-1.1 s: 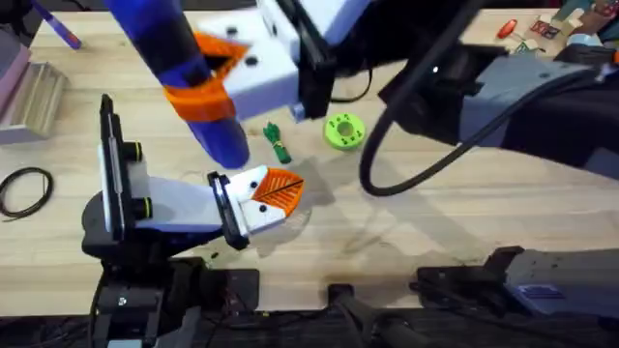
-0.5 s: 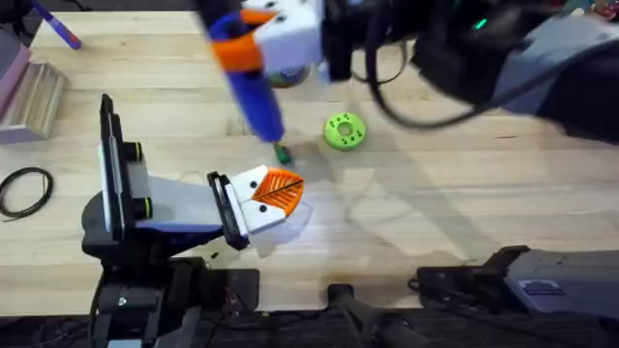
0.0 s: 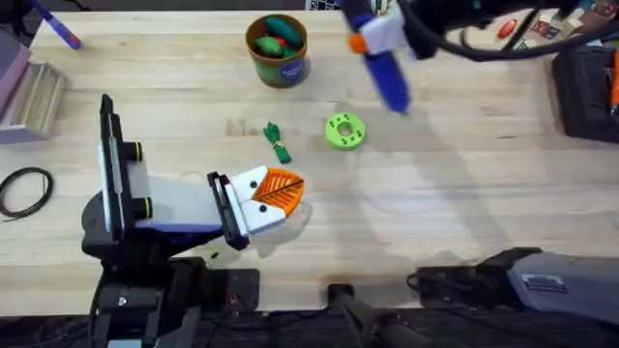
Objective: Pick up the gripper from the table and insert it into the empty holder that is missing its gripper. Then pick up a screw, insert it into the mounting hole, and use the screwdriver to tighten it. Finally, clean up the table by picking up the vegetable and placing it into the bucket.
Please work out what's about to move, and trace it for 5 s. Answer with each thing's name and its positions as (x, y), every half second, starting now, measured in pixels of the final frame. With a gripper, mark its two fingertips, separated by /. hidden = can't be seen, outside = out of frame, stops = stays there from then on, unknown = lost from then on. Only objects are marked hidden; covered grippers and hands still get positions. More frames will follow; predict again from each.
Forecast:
blue electric screwdriver: (371, 46) (446, 84) (436, 102) (430, 107) stops
left gripper: (303, 179)/(304, 181) (303, 179)/(304, 181) (303, 179)/(304, 181) (303, 179)/(304, 181) (303, 179)/(304, 181) (292, 155)/(316, 210) (280, 138)/(310, 187) (256, 131)/(285, 165) (234, 125)/(264, 144) (232, 127)/(276, 133) (255, 156)/(305, 145)
right gripper: (349, 43)/(368, 27) (419, 94)/(429, 76) (412, 112)/(422, 94) (406, 124)/(421, 96) (400, 136)/(424, 91) (396, 104)/(422, 64) (362, 83)/(387, 50) (385, 109)/(409, 81) (404, 131)/(427, 108) stops

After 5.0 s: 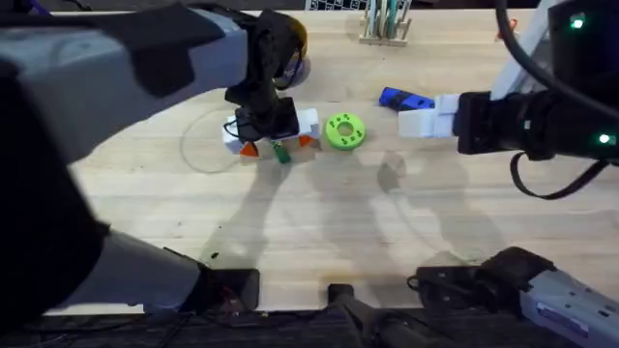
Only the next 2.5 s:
green toy vegetable bundle: (277, 142) (276, 138) (277, 93) (273, 19) (282, 37) (288, 38)
left gripper: (255, 156)/(305, 145) (271, 142)/(281, 139) (273, 93)/(282, 91) (269, 9)/(279, 8) (262, 29)/(292, 29) (246, 30)/(304, 31)
right gripper: (403, 131)/(427, 108) (402, 132)/(425, 108) (396, 130)/(418, 107) (393, 117)/(416, 95) stops

